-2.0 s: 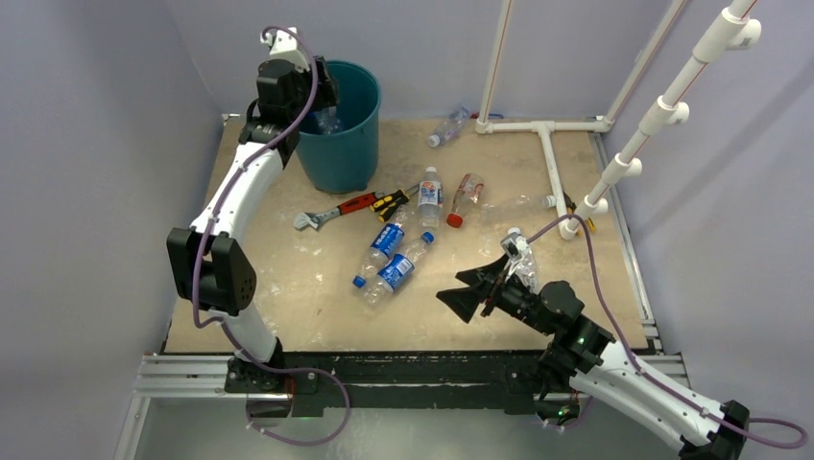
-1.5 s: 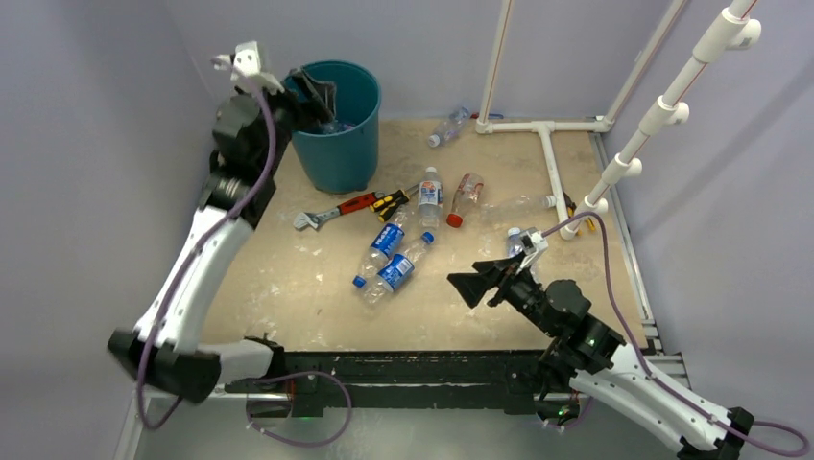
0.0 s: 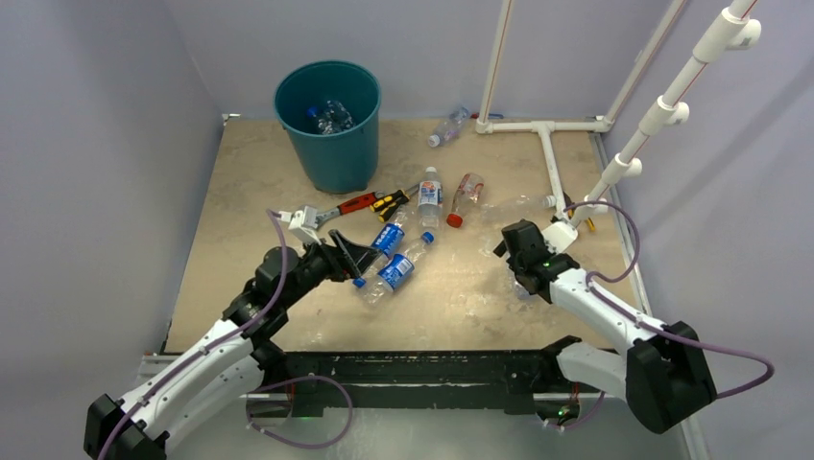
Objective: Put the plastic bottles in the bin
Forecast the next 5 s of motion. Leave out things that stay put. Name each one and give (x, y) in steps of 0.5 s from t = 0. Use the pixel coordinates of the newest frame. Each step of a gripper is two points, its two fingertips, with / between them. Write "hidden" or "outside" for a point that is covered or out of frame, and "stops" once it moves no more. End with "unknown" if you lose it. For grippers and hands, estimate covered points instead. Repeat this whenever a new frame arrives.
clear bottle with white cap: (521, 269) (510, 263) (503, 257) (500, 252) (473, 248) (447, 256) (443, 260) (439, 264) (438, 265) (438, 267) (431, 266)
robot's left gripper: (360, 251)/(379, 249) (361, 255)/(378, 254) (361, 256)/(378, 255) (360, 258)/(377, 256) (351, 249)/(371, 248) (357, 215)/(374, 222) (398, 214)/(405, 223) (413, 221)/(414, 236) (425, 235)/(426, 248) (427, 230)/(428, 240) (423, 233)/(425, 241)
robot's right gripper: (508, 247)/(537, 271) (497, 247)/(523, 267) (491, 254)/(519, 274) (491, 254)/(508, 265) (472, 238)/(481, 239) (450, 271)/(455, 262) (445, 274)/(447, 264) (447, 277)/(447, 266) (445, 278)/(445, 268) (445, 279)/(445, 269) (437, 287)/(438, 268)

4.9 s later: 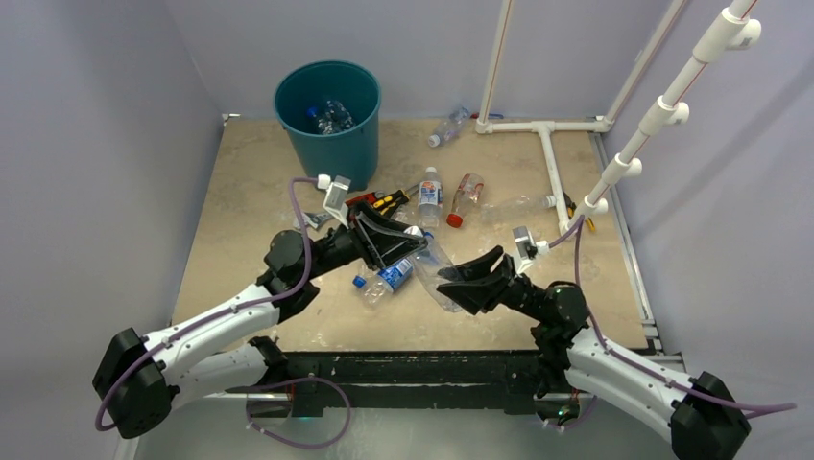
clear bottle with white cap: (434, 271) (416, 235) (345, 126) (325, 108) (316, 107) (324, 103) (321, 104) (319, 105) hidden hidden hidden
robot's left gripper: (424, 231)/(426, 239) (403, 197)/(411, 205) (345, 85)/(362, 89) (312, 64)/(329, 64) (269, 60)/(283, 57) (311, 79)/(324, 76) (288, 93)/(325, 89) (312, 181)/(346, 178) (298, 78)/(341, 67) (319, 91)/(356, 76) (301, 85)/(334, 68)
robot's right gripper: (438, 284)/(438, 270) (446, 276)/(454, 246) (447, 277)/(463, 257) (445, 283)/(460, 264) (444, 289)/(459, 276) (443, 293)/(460, 280) (449, 284)/(470, 277) (449, 276)/(472, 273) (448, 272)/(470, 268) stops

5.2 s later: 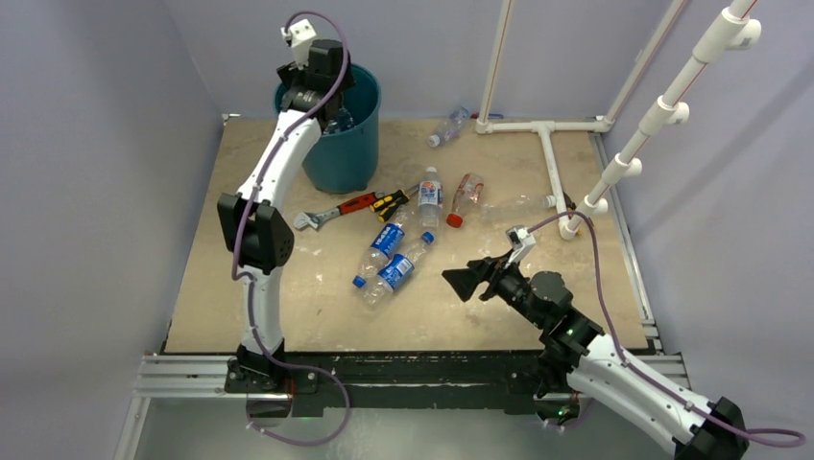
clear bottle with white cap: hidden hidden (326, 109) (333, 106) (345, 102) (354, 100) (335, 91) (335, 98) (347, 110) (356, 123) (349, 116)
robot's left gripper: (303, 92)/(335, 76) (295, 98)/(324, 83) (305, 96)/(324, 88) (320, 81)/(339, 74) (337, 81)/(356, 81) (347, 92)/(365, 96) (318, 64)/(340, 66) (322, 89)/(343, 91) (327, 108)/(351, 112) (310, 91)/(349, 92) (298, 99)/(338, 96)

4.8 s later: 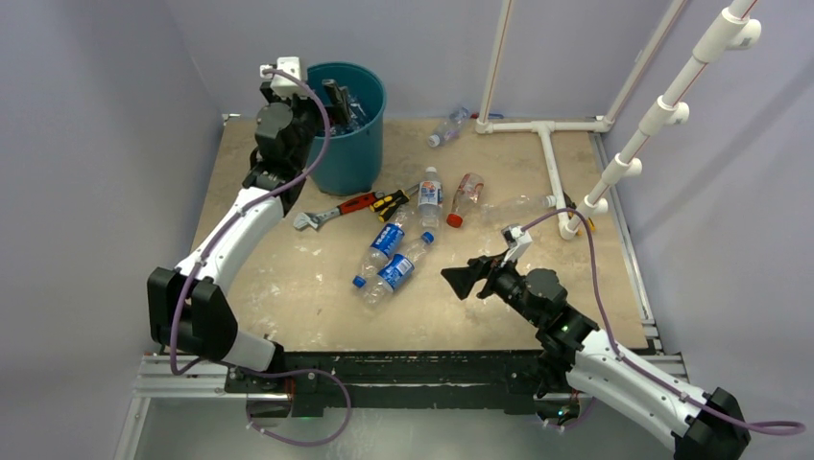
large blue-label bottle with blue cap: (397, 269) (397, 269) (397, 269) (397, 269) (397, 269) (397, 269) (399, 268) (405, 269) (406, 263) (394, 248) (389, 248)
robot's left gripper: (304, 89)/(344, 88) (264, 126)/(305, 119) (276, 210)/(316, 204) (295, 232)/(332, 233) (357, 255)/(391, 267) (357, 267)/(391, 272) (369, 272)/(402, 278) (382, 288)/(407, 295) (388, 287)/(404, 292) (384, 272)/(396, 278) (384, 272)/(394, 281)
robot's right gripper: (443, 269)/(468, 260) (439, 270)/(464, 261) (440, 265)/(466, 256) (444, 261)/(470, 256) (448, 256)/(475, 256) (420, 262)/(443, 265) (420, 257)/(439, 263) (436, 260)/(456, 267) (436, 266)/(456, 269) (430, 267)/(442, 254) (393, 277)/(403, 258)

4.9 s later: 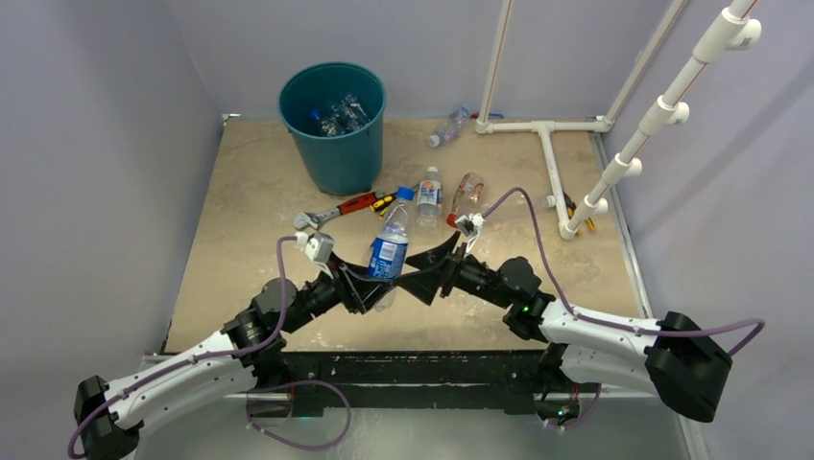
large blue-label bottle with blue cap: (389, 248) (388, 248) (391, 249) (397, 254) (410, 265) (424, 278) (422, 284) (419, 287) (413, 289) (403, 282) (382, 259)
robot's left gripper: (384, 271)/(394, 280) (383, 271)/(392, 281) (388, 273)/(395, 283) (391, 275)/(398, 286) (364, 259)/(383, 280) (404, 210)/(425, 242) (422, 223)/(437, 246) (426, 234)/(435, 247) (421, 237)/(428, 247) (408, 230)/(416, 239) (373, 204)/(384, 212)
robot's right gripper: (395, 277)/(406, 258) (389, 272)/(400, 253) (385, 264)/(395, 243) (370, 256)/(375, 244) (403, 263)/(409, 249) (399, 287)/(406, 272) (398, 294)/(404, 278) (394, 298)/(400, 282) (387, 304)/(397, 279) (386, 302)/(399, 268) (401, 301)/(413, 264)

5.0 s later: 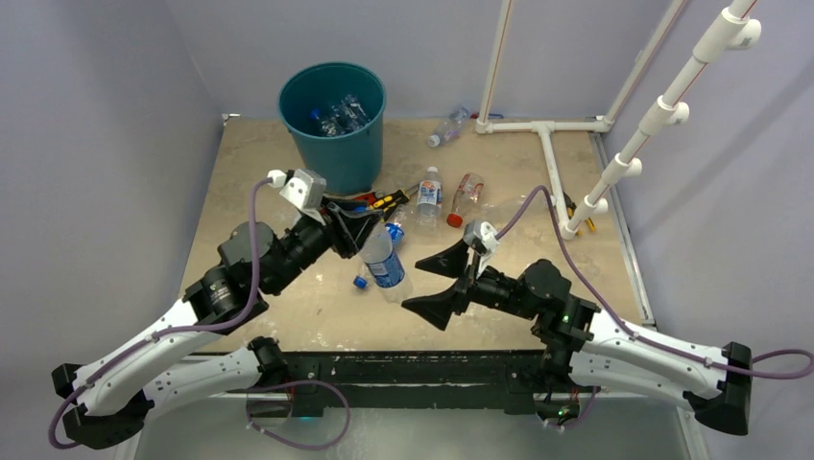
large blue-label bottle with blue cap: (380, 257) (373, 252) (329, 195) hidden (313, 67) (318, 98) (322, 114) (325, 119) (330, 123) stops
robot's left gripper: (370, 202)/(381, 209) (357, 196)/(369, 202) (307, 149)/(323, 154) (300, 54)/(320, 56) (266, 17)/(283, 15) (282, 48)/(297, 46) (302, 76)/(315, 74) (313, 82)/(325, 80) (325, 105)/(345, 102) (297, 81)/(335, 73) (280, 111)/(321, 102)
robot's right gripper: (402, 301)/(414, 264) (409, 302)/(421, 264) (429, 287)/(443, 251) (427, 288)/(442, 255) (416, 294)/(433, 263) (424, 295)/(440, 263) (426, 296)/(443, 264) (419, 297)/(436, 266) (405, 297)/(423, 265) (400, 292)/(419, 259) (396, 288)/(416, 257)

